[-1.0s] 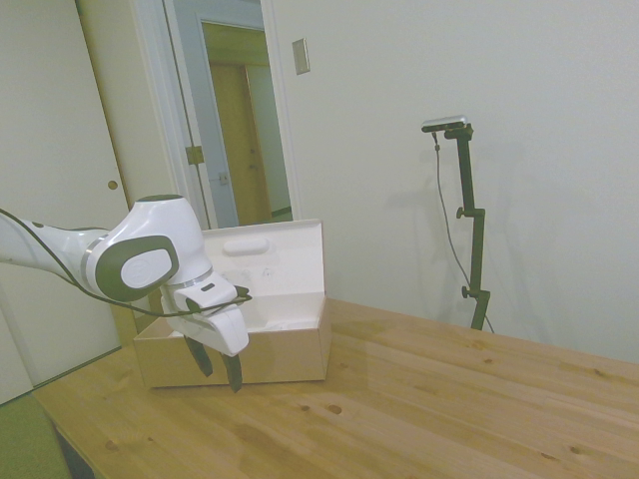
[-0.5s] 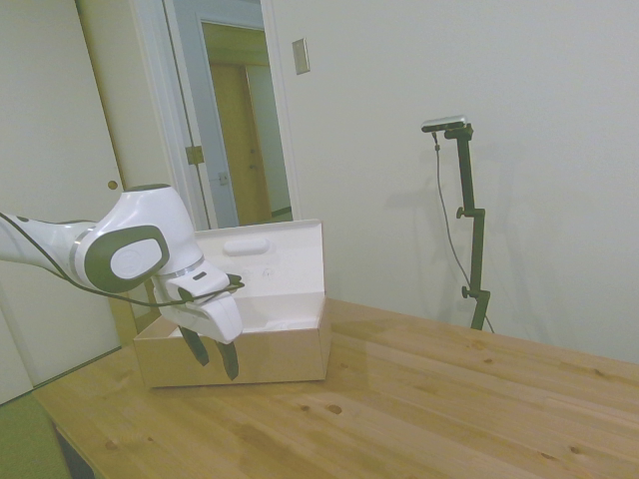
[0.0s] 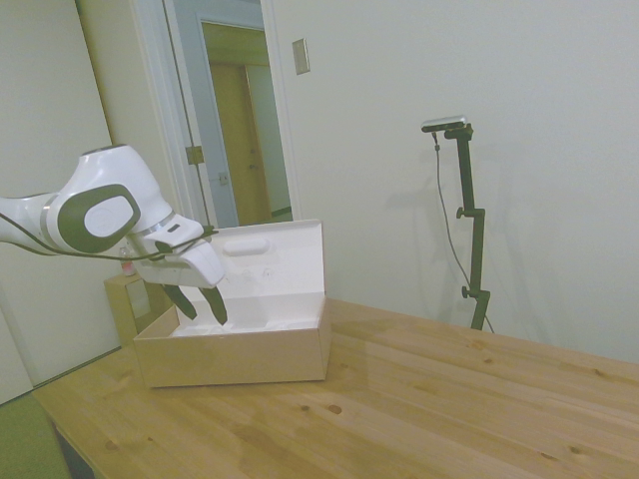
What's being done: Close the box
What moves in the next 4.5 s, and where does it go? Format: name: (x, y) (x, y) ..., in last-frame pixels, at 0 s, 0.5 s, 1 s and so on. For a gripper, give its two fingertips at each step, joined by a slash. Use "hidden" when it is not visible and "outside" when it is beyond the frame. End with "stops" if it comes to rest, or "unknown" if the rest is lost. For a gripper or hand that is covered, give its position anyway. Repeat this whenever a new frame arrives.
cardboard box with hinged lid: (241, 310) (241, 310) (241, 310) (241, 311) (241, 311) (241, 312) (241, 312) (240, 310) (237, 316) (235, 334)
gripper: (224, 321)/(196, 317) (228, 262)/(199, 265) (232, 226)/(204, 235) (238, 214)/(210, 224) (240, 204)/(214, 214) (262, 215)/(238, 225) (251, 206)/(227, 217) (270, 228)/(246, 239) (260, 225)/(235, 228) (246, 228)/(224, 227)

